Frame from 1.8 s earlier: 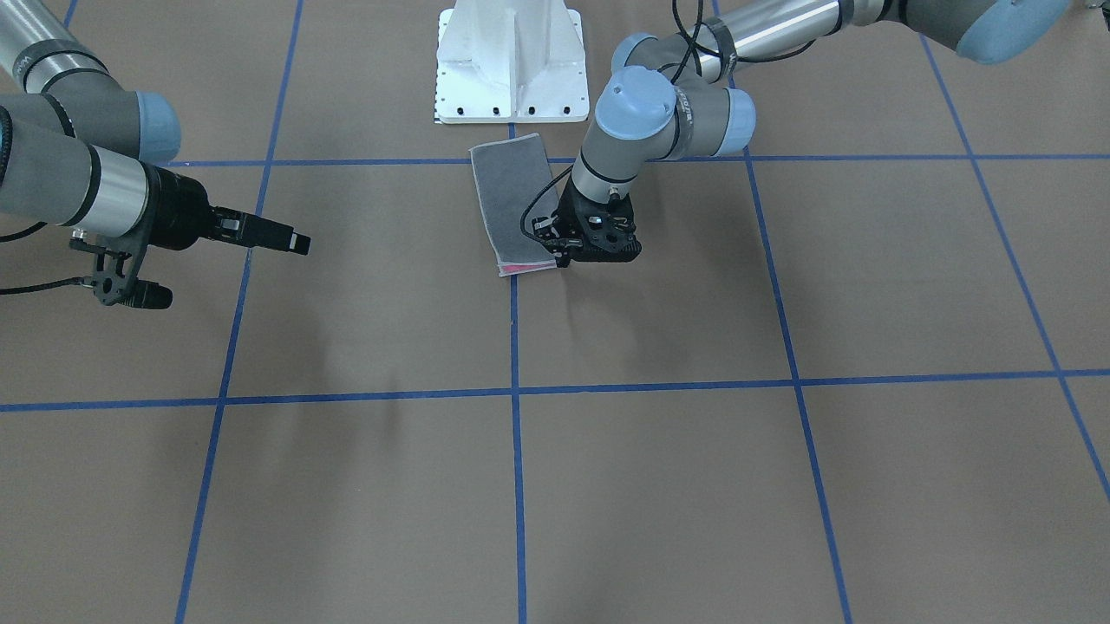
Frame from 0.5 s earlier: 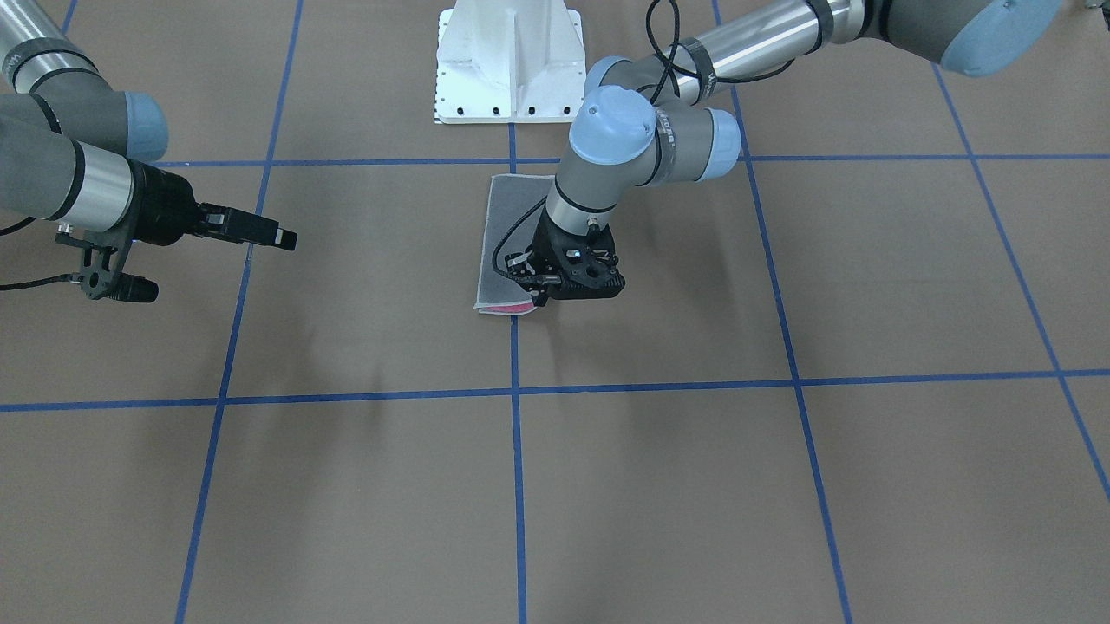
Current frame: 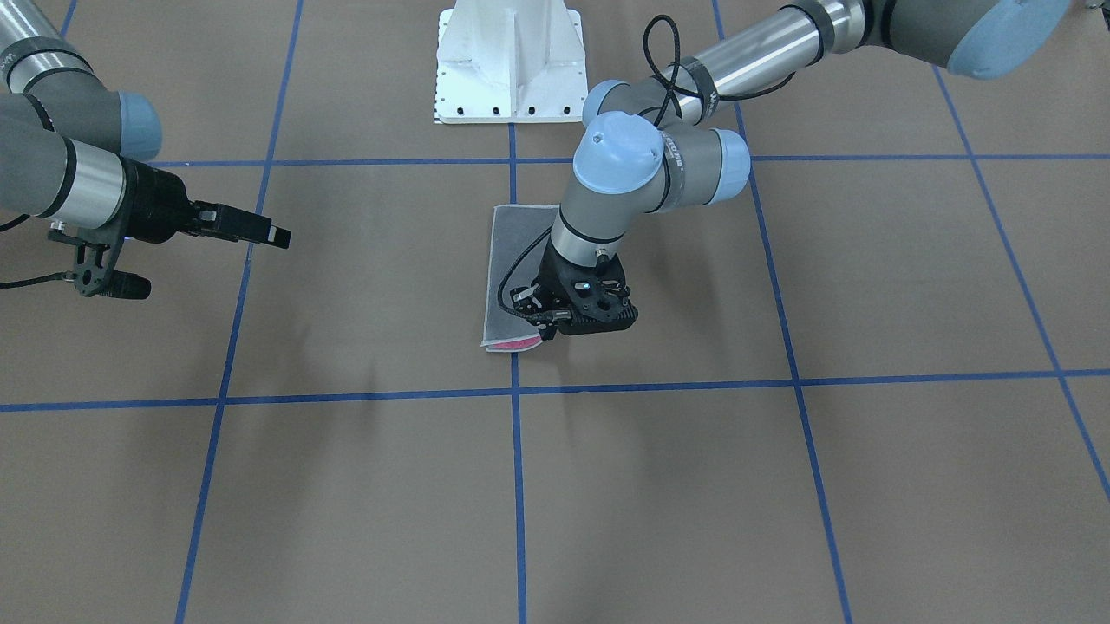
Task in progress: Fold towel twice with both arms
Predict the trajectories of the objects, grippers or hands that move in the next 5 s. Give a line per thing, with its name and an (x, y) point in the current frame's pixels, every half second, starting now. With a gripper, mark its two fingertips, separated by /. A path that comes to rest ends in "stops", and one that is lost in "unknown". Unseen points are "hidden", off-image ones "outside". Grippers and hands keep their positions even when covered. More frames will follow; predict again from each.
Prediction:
grey and pink towel: (527, 277) (529, 293) (531, 307) stops
robot's left gripper: (544, 343)/(543, 343) (546, 373)/(545, 373) (568, 372)/(525, 377) (590, 334)/(531, 339) (598, 282)/(546, 296) (586, 260)/(537, 275) (585, 248)/(538, 260) (579, 237)/(534, 249) (579, 239)/(538, 250) stops

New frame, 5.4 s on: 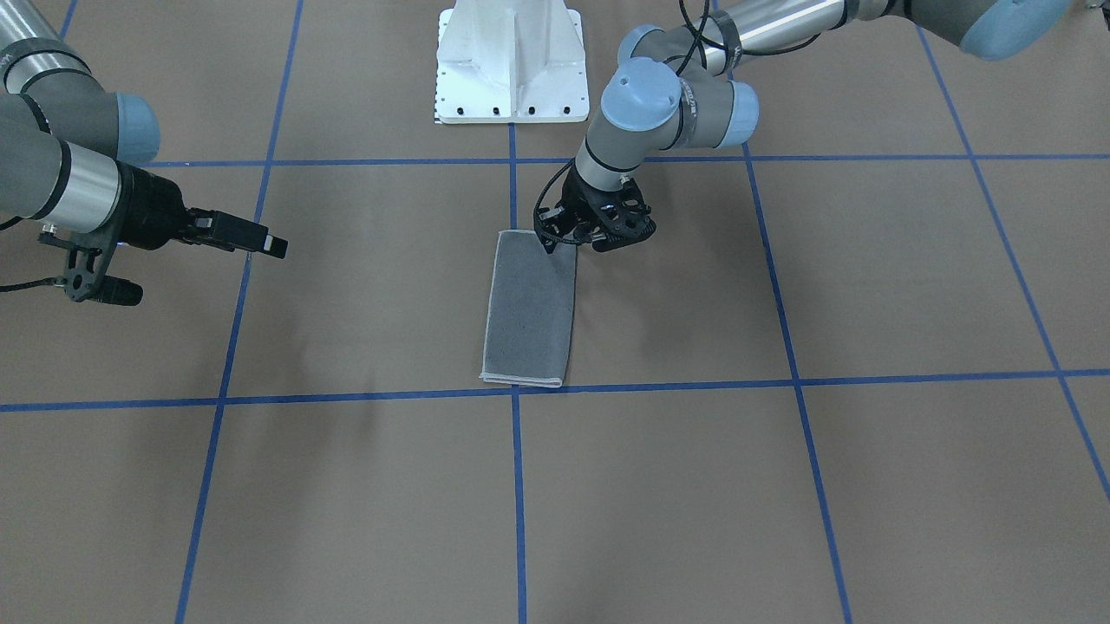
grey and pink towel: (531, 307) (531, 307) (531, 307) (530, 307) (529, 303) (529, 295) (532, 298) (532, 313) (531, 327) (531, 337) (531, 340)
robot's left gripper: (573, 242)/(546, 250) (574, 242)/(547, 249) (569, 241)/(547, 247) (566, 238)/(546, 243) (553, 238)/(552, 238) (540, 216)/(540, 216) (538, 234)/(537, 234) (532, 277)/(531, 278) (530, 319)/(530, 319) (546, 345)/(546, 346) (553, 353)/(552, 353)

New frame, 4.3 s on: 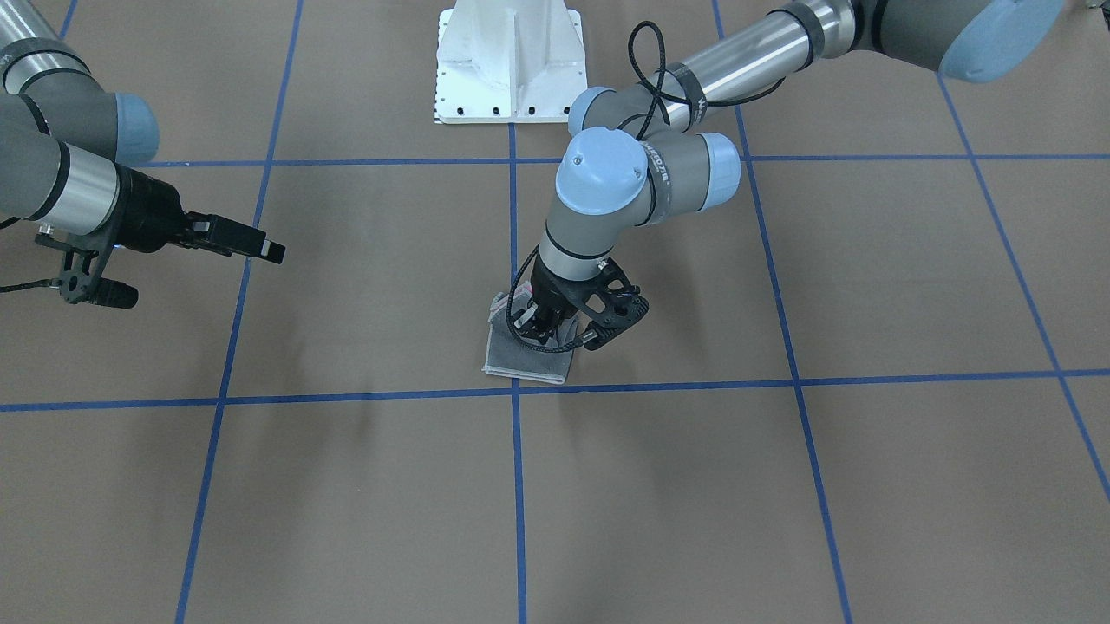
robot's left gripper: (540, 338)/(540, 339) (553, 352)/(552, 353) (551, 354)/(550, 355) (553, 356)/(549, 359) (579, 345)/(536, 375) (579, 340)/(532, 371) (569, 332)/(522, 361) (560, 329)/(513, 358) (543, 340)/(495, 368) (528, 352)/(479, 378) (508, 367)/(456, 392)

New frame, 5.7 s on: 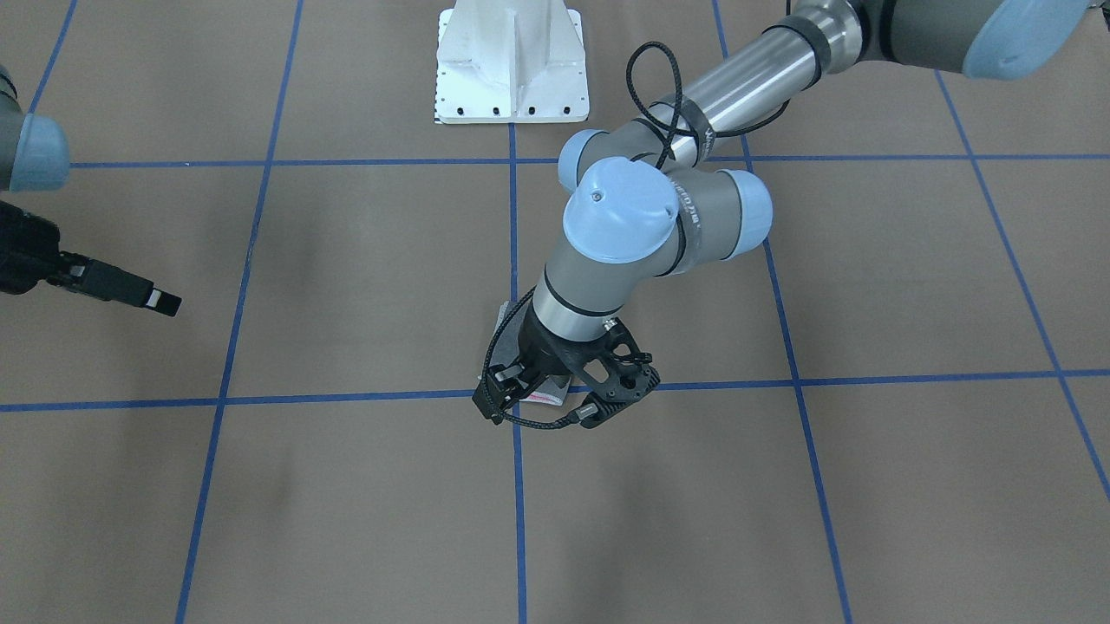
robot's left gripper: (551, 384)/(492, 416) (649, 364)/(577, 386) (814, 367)/(737, 376) (1009, 339)/(923, 337) outside/(1082, 287) outside outside outside outside outside outside
robot's right gripper: (180, 307)/(139, 296) (71, 354)/(22, 347) outside outside outside outside outside stops

